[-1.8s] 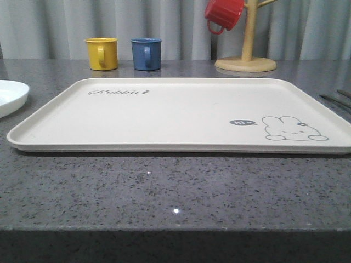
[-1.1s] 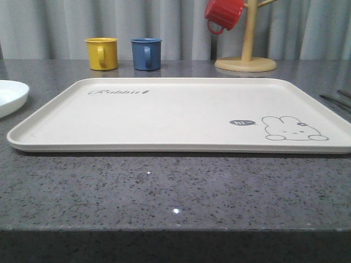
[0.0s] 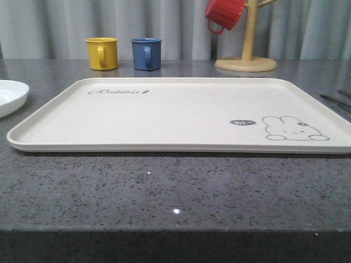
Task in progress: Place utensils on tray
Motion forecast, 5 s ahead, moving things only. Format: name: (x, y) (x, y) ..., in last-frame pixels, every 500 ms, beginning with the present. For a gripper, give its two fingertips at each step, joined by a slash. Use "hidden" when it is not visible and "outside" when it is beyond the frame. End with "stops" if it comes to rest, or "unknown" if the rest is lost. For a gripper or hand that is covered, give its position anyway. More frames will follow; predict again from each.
white plate: (12, 98) (12, 98) (12, 98) (12, 98) (12, 98) (12, 98) (14, 94) (33, 70) (93, 82) (124, 108) (124, 111)
left gripper: outside outside outside outside outside outside outside outside (78, 88)/(71, 92) (84, 87)/(62, 91) outside

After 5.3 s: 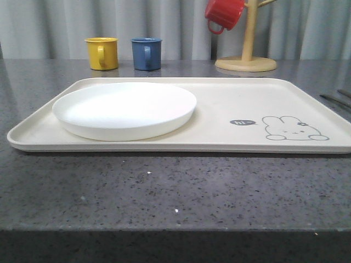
metal fork: (337, 101) (337, 101) (337, 101) (337, 101) (336, 101) (330, 91) (307, 63) (246, 91) (232, 111) (230, 114) (230, 114)
right gripper: outside outside outside outside (343, 116)/(350, 119) (344, 102)/(348, 105) (311, 71)/(321, 73) (229, 89)/(238, 90) (220, 108)/(231, 109) (254, 68)/(270, 69) (303, 15)/(322, 15)

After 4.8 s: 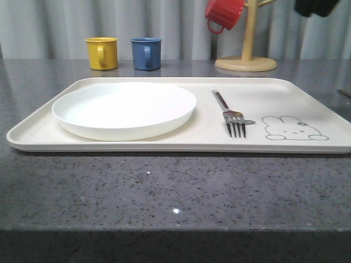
pair of metal chopsticks: (345, 94) (345, 94) (345, 94) (345, 94) (341, 92) (307, 93) (271, 102) (263, 112) (262, 114) stops
right gripper: (303, 15)/(322, 15) outside outside outside outside outside (266, 101)/(277, 105) (258, 110)/(270, 114) outside outside outside

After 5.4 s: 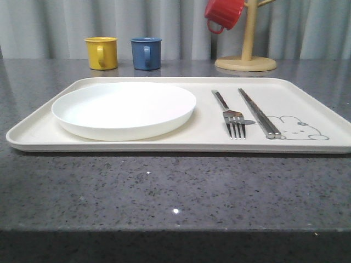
metal spoon: hidden hidden (327, 91) (317, 109) (310, 121) stops
right gripper: outside outside (302, 80)/(312, 84) (291, 94)/(306, 99) (310, 59)/(323, 65) (343, 4)/(350, 8) outside outside outside outside outside

